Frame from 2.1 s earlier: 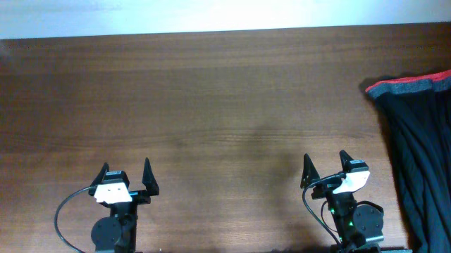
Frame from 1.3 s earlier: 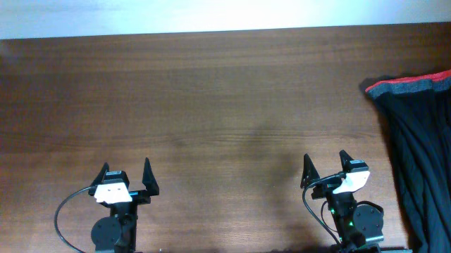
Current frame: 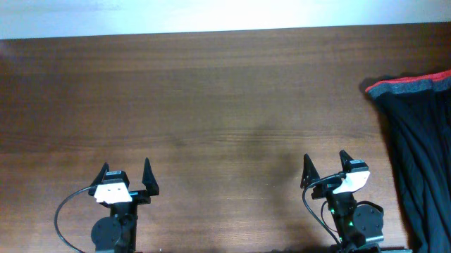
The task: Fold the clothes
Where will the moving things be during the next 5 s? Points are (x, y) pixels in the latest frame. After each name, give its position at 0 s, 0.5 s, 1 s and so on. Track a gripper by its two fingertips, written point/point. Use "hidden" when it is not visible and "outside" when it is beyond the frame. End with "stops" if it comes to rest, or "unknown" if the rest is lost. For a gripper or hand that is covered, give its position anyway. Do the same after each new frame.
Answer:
robot's right gripper: (307, 155)/(341, 152) (307, 155)/(341, 152) (307, 155)/(341, 152) (307, 155)/(341, 152) (307, 155)/(341, 151) (328, 147)/(368, 142) (341, 87)/(391, 86) (371, 45)/(414, 52) (353, 72)/(382, 69) (369, 84)/(394, 79) (366, 94)/(389, 91)

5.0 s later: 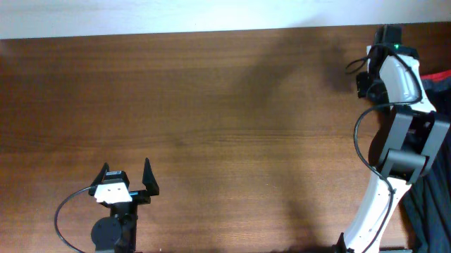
black leggings with red waistband: (421, 150) (421, 150) (421, 150) (418, 147) (373, 143) (305, 136) (267, 129) (245, 124) stops
robot's left gripper: (106, 165)/(144, 159) (106, 165)/(144, 159) (106, 165)/(144, 159) (106, 165)/(144, 159) (106, 165)/(144, 159) (106, 165)/(144, 159) (106, 165)/(144, 159) (106, 165)/(144, 159) (105, 162)/(144, 157) (91, 130)/(137, 129) (125, 52)/(157, 56)
robot's right gripper: (366, 94)/(389, 91) (367, 99)/(381, 97) (377, 97)/(377, 97) (386, 65)/(386, 65) (299, 45)/(299, 45) (190, 72)/(191, 71) (126, 115)/(148, 101) (176, 87)/(207, 77) (257, 79)/(291, 80) (277, 80)/(311, 82) (310, 90)/(348, 96)

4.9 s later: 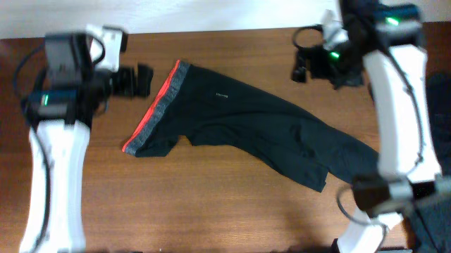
black leggings with red waistband: (245, 124) (245, 124) (245, 124) (245, 124) (245, 124) (245, 124) (244, 123) (241, 122) (239, 122) (239, 122) (234, 124)
robot's left gripper: (113, 61)/(152, 65) (176, 56)/(178, 56) (188, 63)/(189, 63) (184, 62)/(186, 63) (184, 73)/(184, 73) (181, 76)/(182, 76) (182, 76)/(182, 76) (177, 75)/(178, 75) (174, 75)/(175, 75) (174, 76)/(175, 76) (168, 76)/(168, 76)
robot's right gripper: (297, 79)/(334, 83) (327, 148)/(330, 149) (315, 174)/(315, 174) (316, 178)/(316, 178) (317, 177)/(317, 177) (318, 169)/(318, 169) (321, 173)/(321, 174) (344, 186)/(344, 186) (330, 161)/(330, 161) (317, 167)/(317, 168) (345, 185)/(345, 185)

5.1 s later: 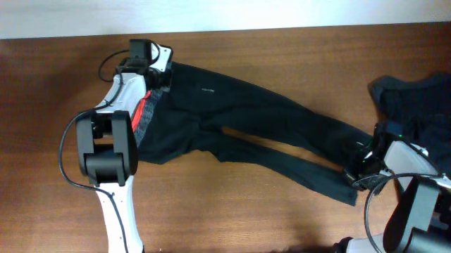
black leggings with red waistband: (233, 124) (231, 122) (228, 119) (225, 117) (225, 117) (225, 118) (219, 119) stops
robot's left gripper: (165, 76)/(166, 76) (164, 76)/(165, 76) (151, 74)/(152, 74) (132, 56)/(149, 55) (144, 123)/(156, 120) (139, 159)/(144, 157) (113, 165)/(119, 163) (114, 129)/(124, 126) (130, 124)/(140, 122) (135, 140)/(145, 137) (138, 144)/(147, 142)
robot's right gripper: (353, 185)/(353, 185) (363, 172)/(363, 173) (371, 163)/(374, 165) (364, 127)/(386, 140) (342, 131)/(362, 140) (343, 131)/(346, 132) (335, 139)/(347, 144) (334, 147)/(353, 156) (348, 157)/(350, 158) (335, 154)/(335, 154) (334, 164)/(334, 165)

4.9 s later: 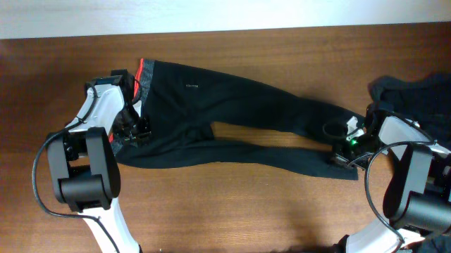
black leggings with red waistband: (218, 120) (220, 120) (221, 120) (222, 120) (221, 120) (220, 121) (220, 123) (222, 125) (224, 126) stops
robot's left gripper: (138, 144)/(147, 142) (140, 147)/(149, 145) (138, 144)/(151, 140) (138, 141)/(152, 137) (138, 141)/(152, 137) (139, 134)/(153, 130) (141, 130)/(155, 126) stops
robot's right gripper: (330, 163)/(330, 163) (340, 155)/(343, 156) (342, 147)/(360, 157) (348, 152)/(367, 163) (342, 152)/(342, 152) (341, 161)/(342, 161) (362, 197)/(362, 197) (356, 155)/(372, 161) (300, 159)/(309, 158) (286, 167)/(300, 161) (290, 169)/(292, 168)

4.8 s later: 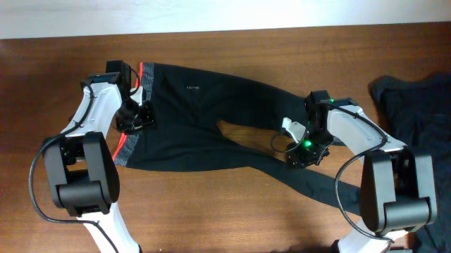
black leggings with red waistband: (225, 127) (225, 127) (225, 129) (226, 130) (227, 131) (228, 132) stops
robot's left gripper: (142, 130)/(156, 125) (142, 130)/(156, 125) (142, 130)/(156, 125) (142, 130)/(156, 125) (142, 130)/(156, 126) (142, 130)/(156, 125) (142, 130)/(156, 125) (142, 130)/(156, 125) (142, 130)/(156, 125) (142, 130)/(156, 125) (141, 111)/(155, 106)
robot's right gripper: (288, 169)/(295, 166) (291, 171)/(291, 171) (282, 188)/(282, 188) (279, 210)/(291, 210) (293, 185)/(296, 186) (308, 197)/(308, 197) (319, 216)/(319, 216) (322, 202)/(322, 202) (321, 198)/(321, 198) (327, 200)/(328, 200) (329, 173)/(329, 173)

